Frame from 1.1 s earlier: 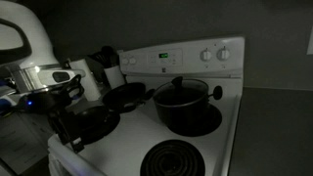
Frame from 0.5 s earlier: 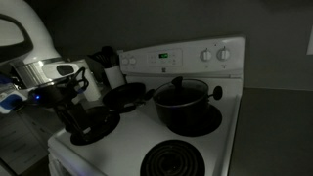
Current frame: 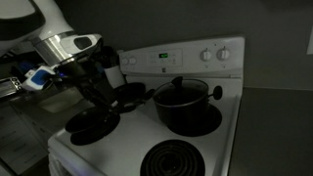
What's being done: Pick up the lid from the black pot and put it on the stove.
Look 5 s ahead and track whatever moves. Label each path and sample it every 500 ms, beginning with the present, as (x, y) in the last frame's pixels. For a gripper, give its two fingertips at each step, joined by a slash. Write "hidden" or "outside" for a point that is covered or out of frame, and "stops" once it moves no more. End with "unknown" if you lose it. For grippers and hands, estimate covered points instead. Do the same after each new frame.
gripper: (118, 111)/(103, 109) (141, 96)/(121, 94) (147, 93)/(126, 91) (166, 79)/(143, 80) (176, 82)/(153, 83) (171, 81)/(150, 83) (181, 85)/(160, 86) (186, 84)/(166, 81) (189, 84)/(169, 81) (188, 85)/(173, 84) (183, 84)/(175, 84)

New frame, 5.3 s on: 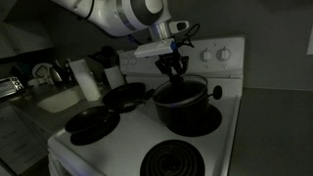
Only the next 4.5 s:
glass pot lid with black knob: (180, 90) (167, 86) (151, 87) (126, 96) (110, 115) (110, 129) (116, 141) (119, 145) (120, 145) (121, 145)
gripper: (182, 82)/(174, 82) (169, 75)/(162, 76) (154, 75)/(147, 76) (130, 84)/(123, 84) (112, 100)/(105, 99) (115, 120)/(108, 117) (119, 131)/(113, 128) (123, 135)/(117, 132) stops

